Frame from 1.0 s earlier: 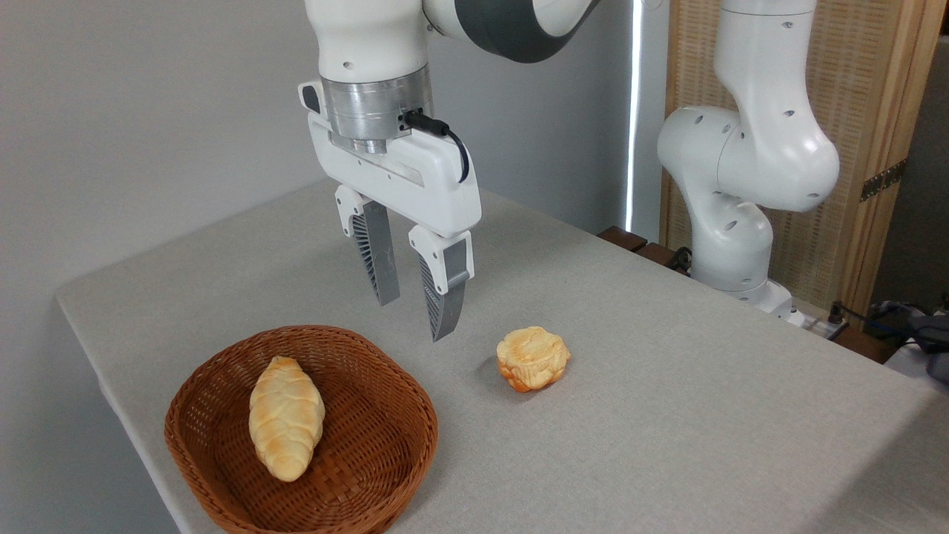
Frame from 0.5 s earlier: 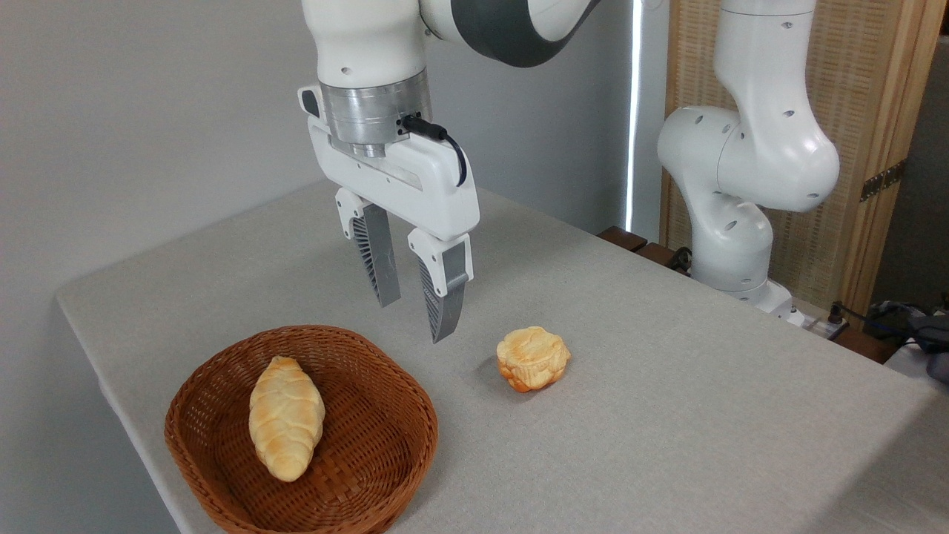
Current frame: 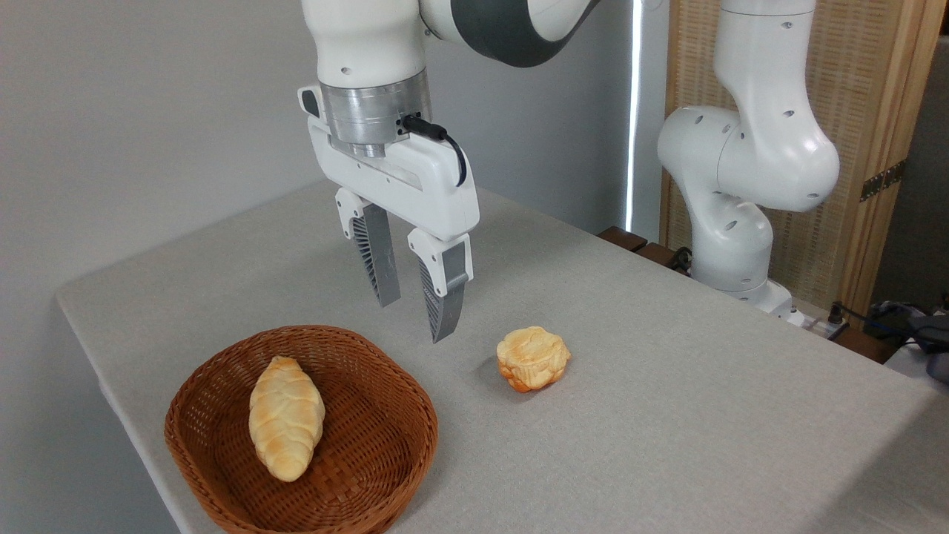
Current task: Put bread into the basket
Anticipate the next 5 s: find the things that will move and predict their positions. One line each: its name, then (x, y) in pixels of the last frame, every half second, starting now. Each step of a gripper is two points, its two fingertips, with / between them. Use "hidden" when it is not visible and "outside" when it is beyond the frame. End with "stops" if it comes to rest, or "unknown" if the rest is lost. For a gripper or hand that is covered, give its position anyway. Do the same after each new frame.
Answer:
white gripper with gray fingers: (390, 303)/(443, 338) (390, 303)/(443, 338) (391, 303)/(445, 338) (395, 302)/(449, 338) (410, 300)/(463, 335) (450, 296)/(496, 331) (487, 309)/(528, 345) (501, 323)/(540, 360) (509, 331)/(545, 366) (511, 336)/(543, 366) (509, 338)/(535, 362)

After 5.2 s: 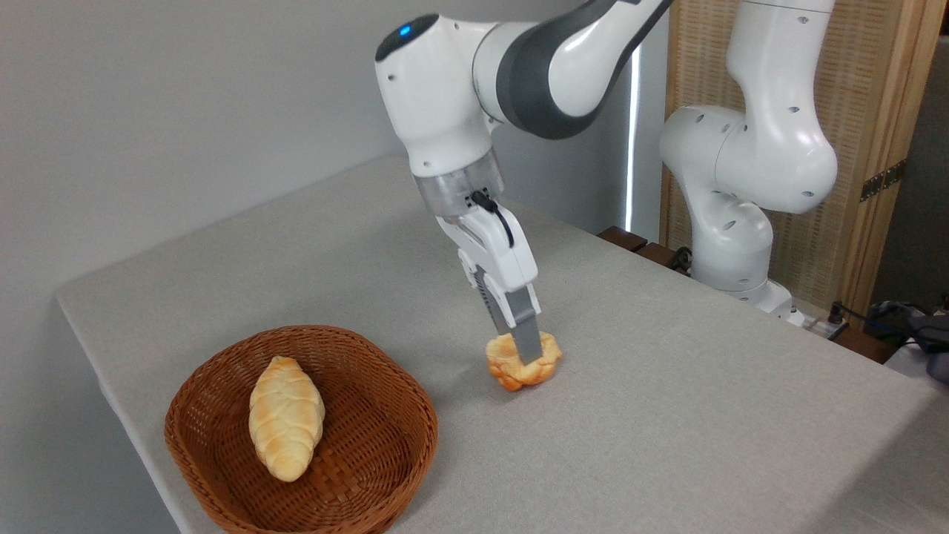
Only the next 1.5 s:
round golden bread bun: (523, 360) (418, 337) (362, 391) (366, 429)
white gripper with gray fingers: (509, 340)/(532, 360) (412, 315)/(432, 336) (354, 358)/(376, 385) (348, 360)/(381, 399)

